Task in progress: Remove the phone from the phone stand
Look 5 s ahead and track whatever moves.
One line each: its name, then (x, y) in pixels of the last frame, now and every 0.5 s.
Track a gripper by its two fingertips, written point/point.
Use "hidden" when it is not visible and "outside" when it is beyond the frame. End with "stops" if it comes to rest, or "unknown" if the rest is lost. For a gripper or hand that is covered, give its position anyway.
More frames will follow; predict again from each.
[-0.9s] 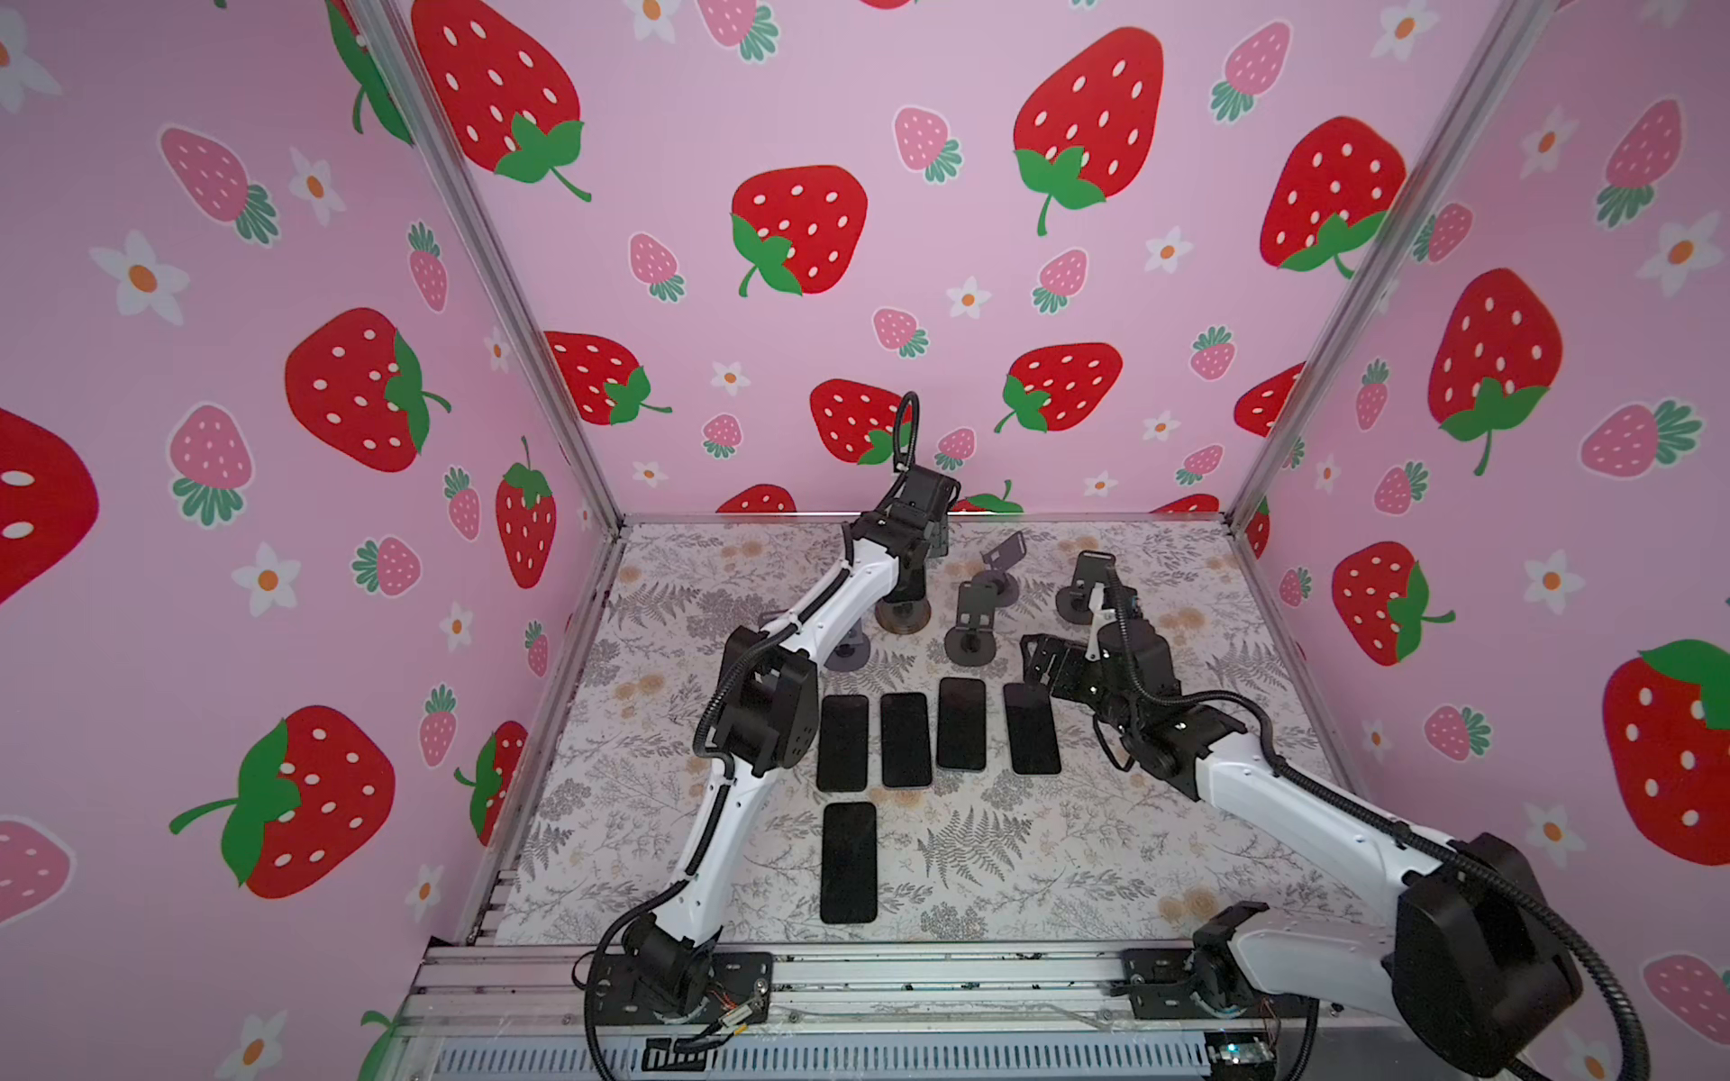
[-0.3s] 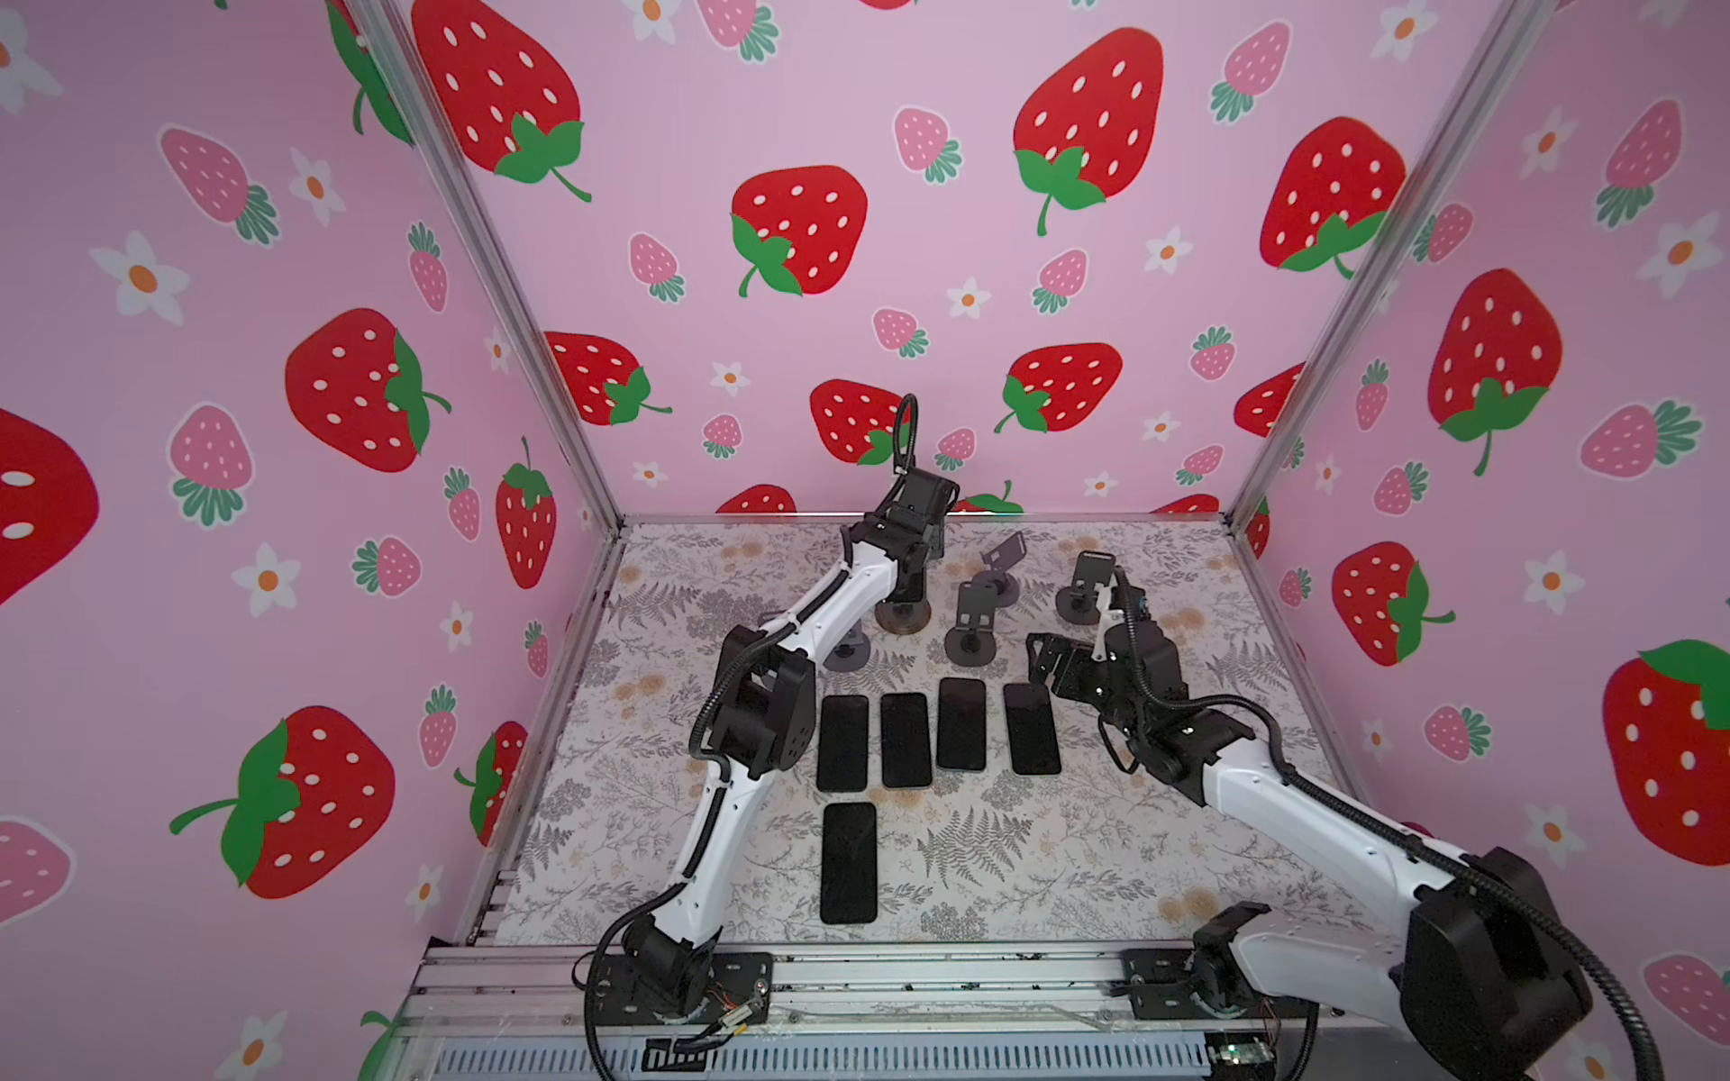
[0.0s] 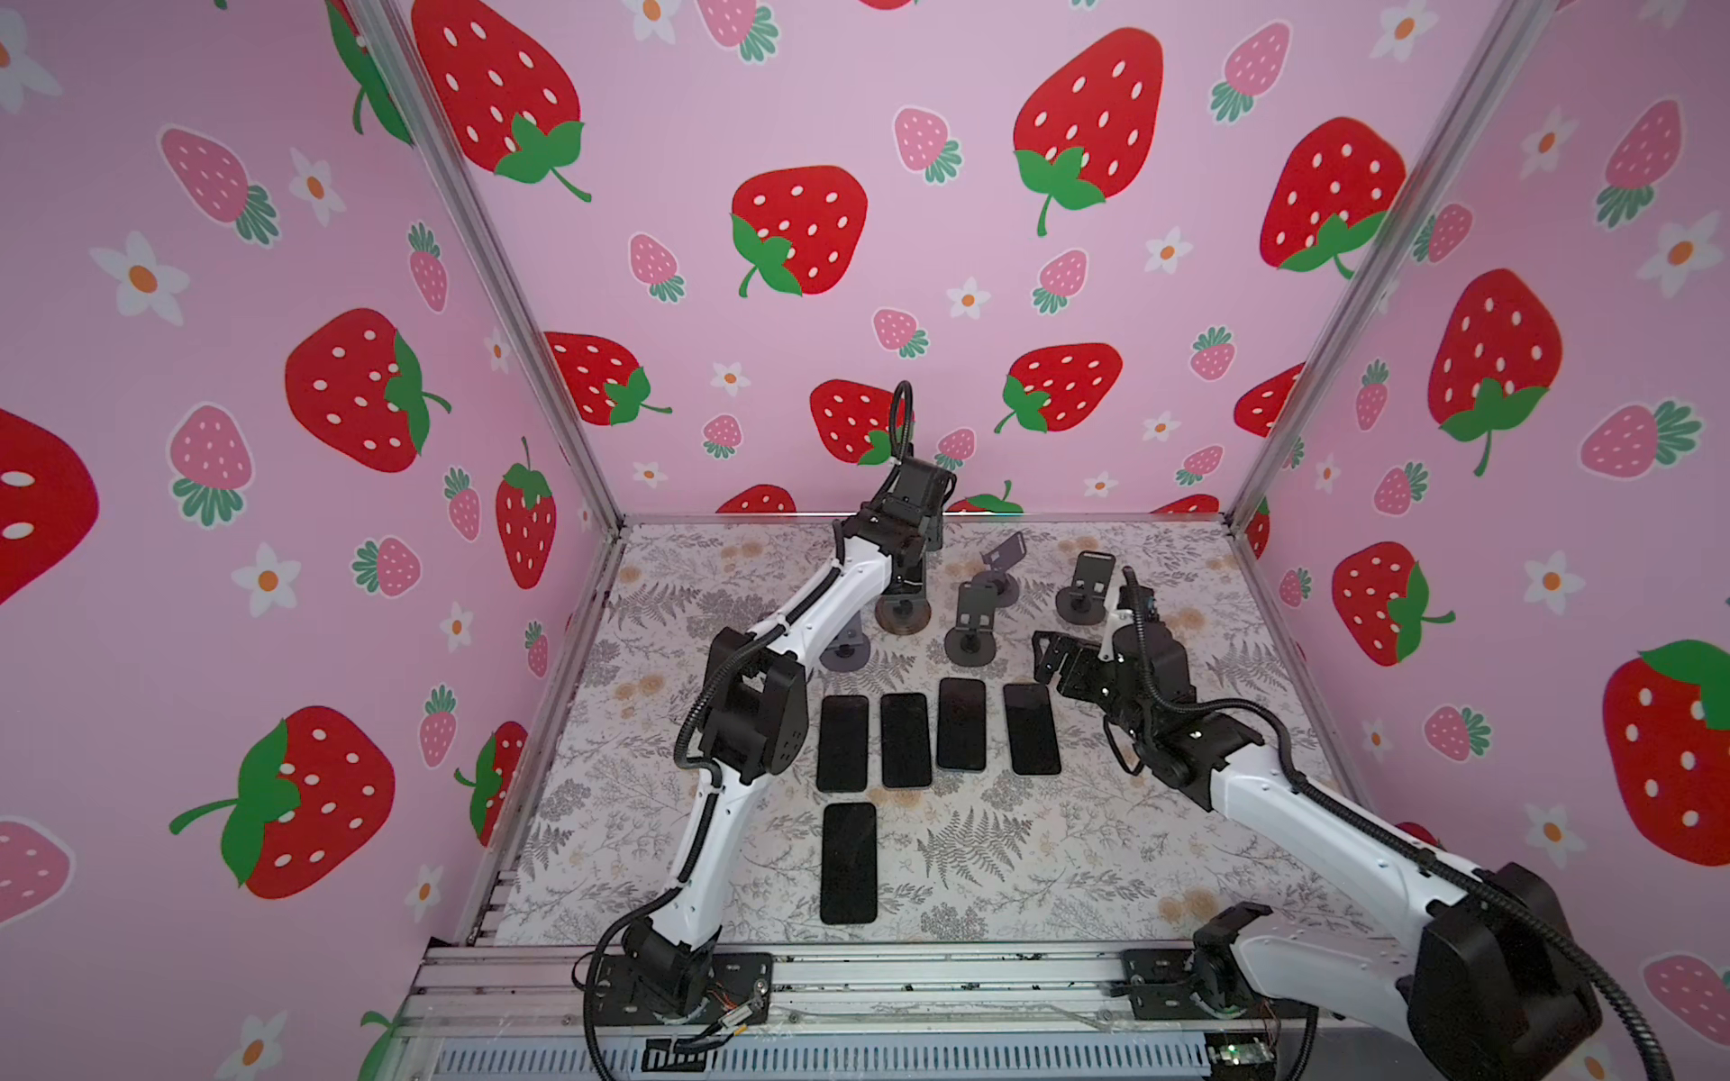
black smartphone: (905, 570) (901, 574) (898, 635) (907, 763) (913, 843) (914, 860) stops
left gripper: (881, 554)/(930, 554) (877, 558)/(930, 558) (871, 616)/(930, 616) (882, 741)/(941, 746) (889, 814)/(950, 820) (885, 830)/(949, 833) (877, 830)/(960, 831) (874, 830)/(964, 830) (864, 788)/(948, 788) (852, 730)/(926, 732) (795, 689)/(864, 695)
right gripper: (1038, 638)/(1081, 632) (1038, 638)/(1081, 632) (1038, 638)/(1081, 632) (1036, 630)/(1081, 627) (1035, 621)/(1081, 620) (1027, 623)/(1075, 621) (1027, 624)/(1077, 624) (1029, 624)/(1081, 624) (1060, 619)/(1114, 622) (1100, 613)/(1159, 618) (1142, 635)/(1209, 645)

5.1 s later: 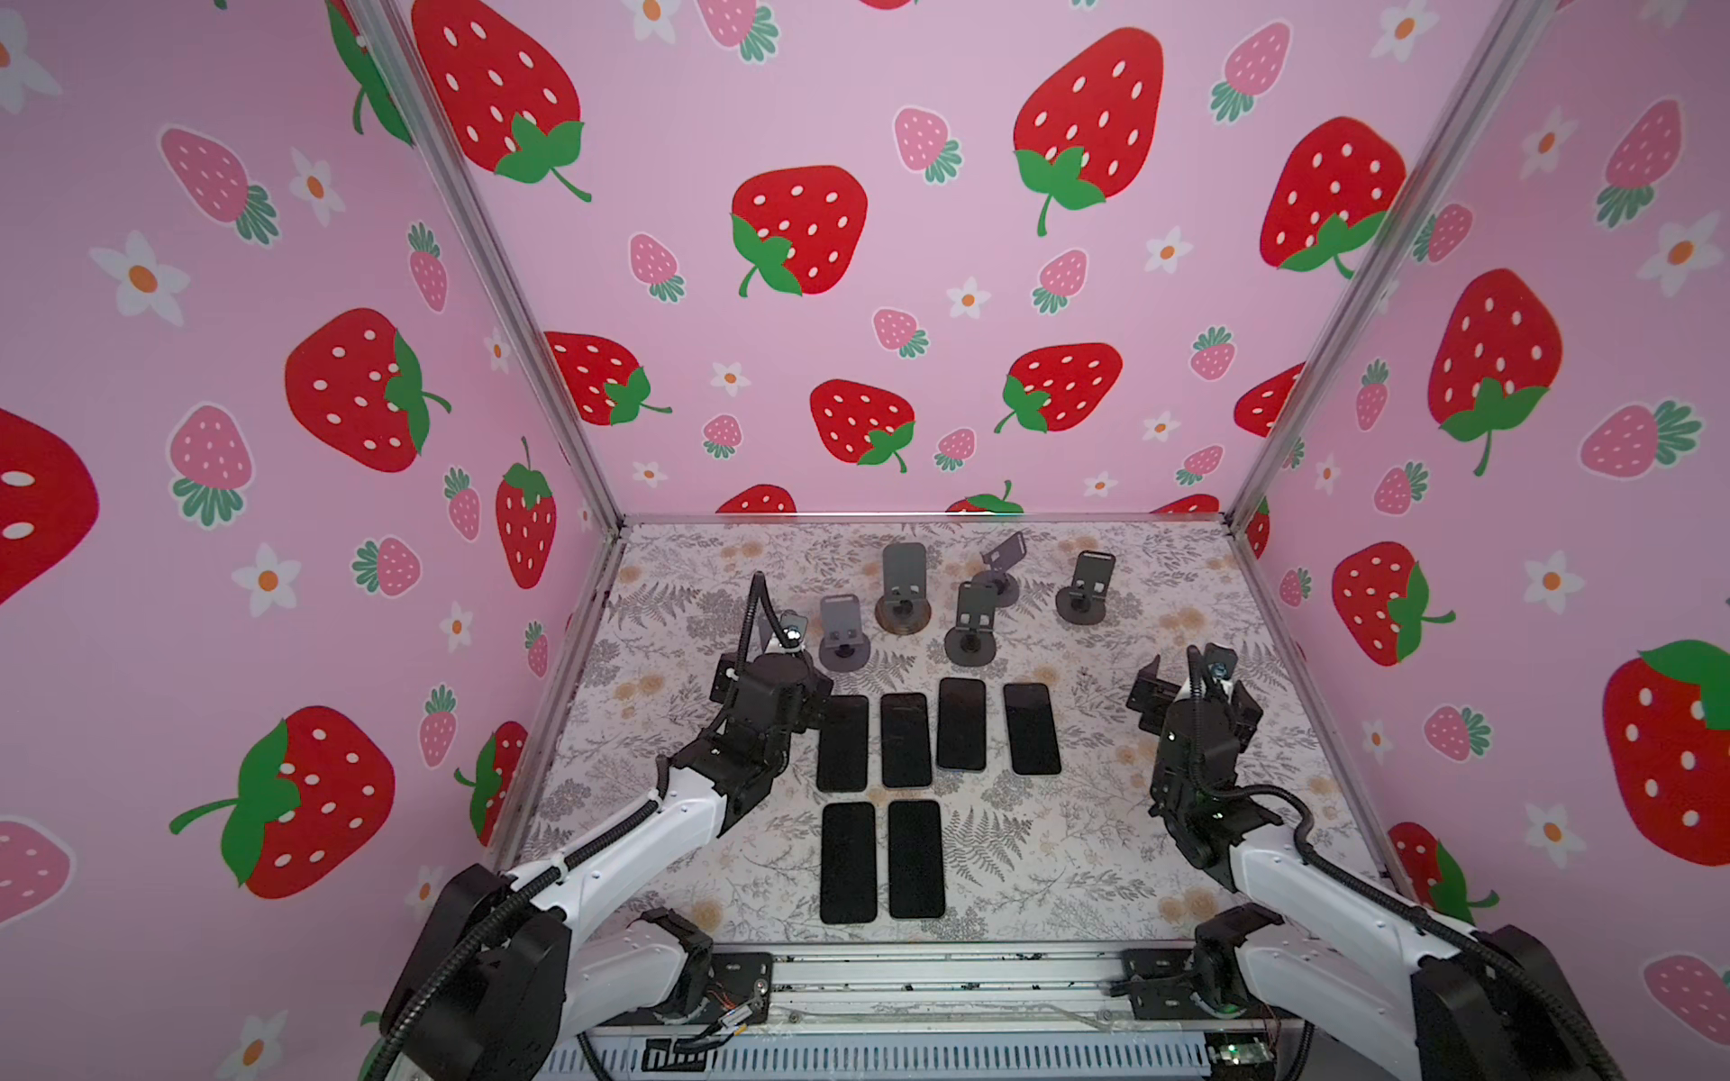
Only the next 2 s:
left gripper: (757, 686)/(827, 695) (703, 692)/(773, 695) (681, 678)/(749, 673) stops

